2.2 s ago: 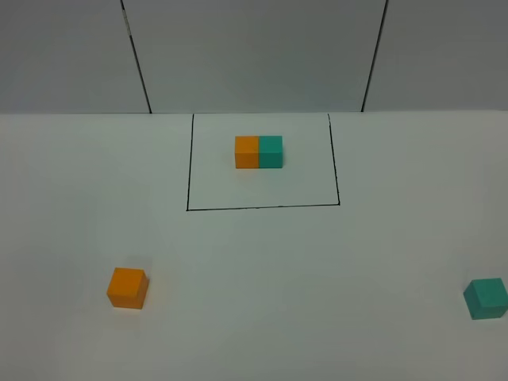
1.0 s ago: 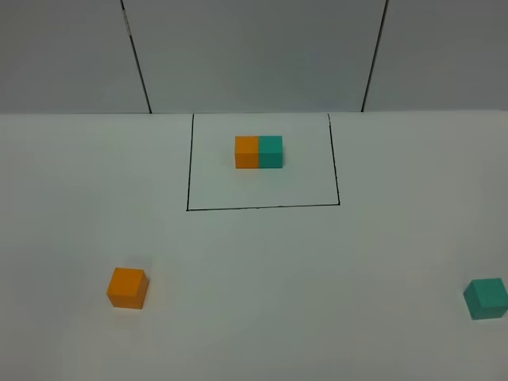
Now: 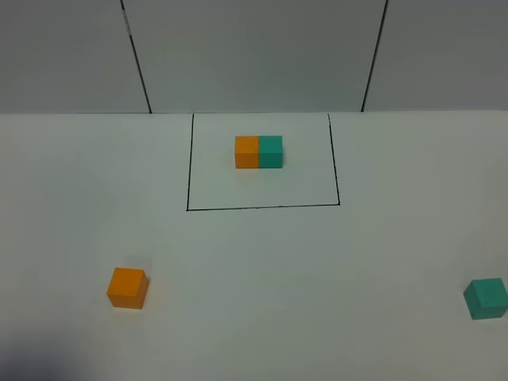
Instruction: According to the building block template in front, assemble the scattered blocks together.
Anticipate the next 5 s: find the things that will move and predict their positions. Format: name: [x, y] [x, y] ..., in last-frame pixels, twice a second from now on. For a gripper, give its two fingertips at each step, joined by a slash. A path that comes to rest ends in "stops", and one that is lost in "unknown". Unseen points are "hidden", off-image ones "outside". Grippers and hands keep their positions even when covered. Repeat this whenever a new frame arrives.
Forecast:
orange cube: [128, 288] [128, 288] [128, 288] [128, 288] [128, 288] [128, 288] [128, 288] [135, 238] [170, 230] [213, 235] [246, 240]
left gripper: outside [73, 266]/[65, 278] [134, 259]/[120, 263] [159, 268]/[110, 261] [159, 280]/[91, 270] [158, 291]/[92, 282] [149, 297]/[105, 290] [152, 248]/[116, 235] [181, 243]/[158, 225] [215, 254]/[209, 230] [242, 262]/[248, 234]

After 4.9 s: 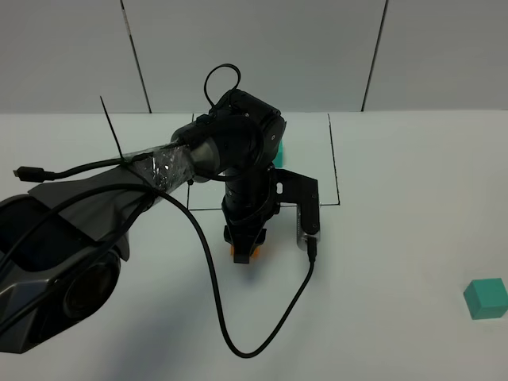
left gripper: [241, 262]/[247, 234] [246, 264]/[251, 235] [251, 265]/[255, 236] [257, 268]/[260, 226] [265, 240]/[269, 202] [208, 181]/[220, 150] [103, 181]/[107, 149] [44, 181]/[44, 148] outside outside outside

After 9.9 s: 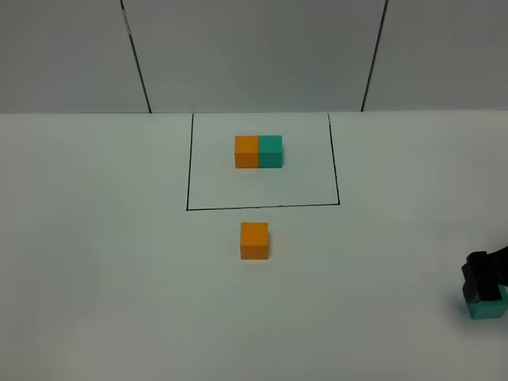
teal cube: [487, 298] [487, 298] [487, 298] [489, 298] [411, 250] [349, 223] [320, 237] [300, 241] [293, 241] [288, 241] [287, 240]
right gripper: [469, 301]/[506, 299] [462, 303]/[506, 299] [464, 305]/[506, 296] [477, 314]/[504, 297] [413, 276]/[422, 251] [359, 254]/[356, 224] [330, 263]/[325, 233] [310, 265]/[306, 236] [304, 266]/[299, 236] [299, 267]/[295, 237] [298, 267]/[293, 237]

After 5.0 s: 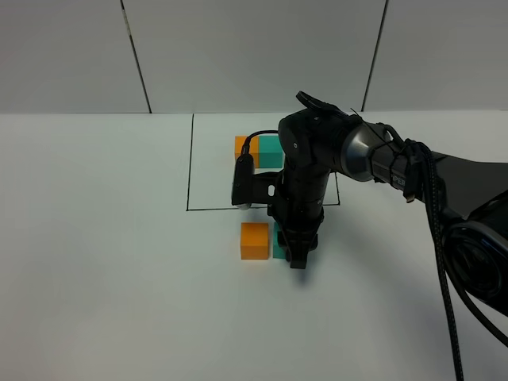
teal cube: [287, 240] [282, 240] [281, 241] [280, 242] [277, 243] stops
right gripper: [298, 268]/[293, 237] [294, 269]/[290, 238] [296, 269]/[289, 238] [296, 270]/[287, 238] [291, 266]/[284, 231] [308, 229]/[299, 195] [396, 175]/[394, 142] outside outside outside outside

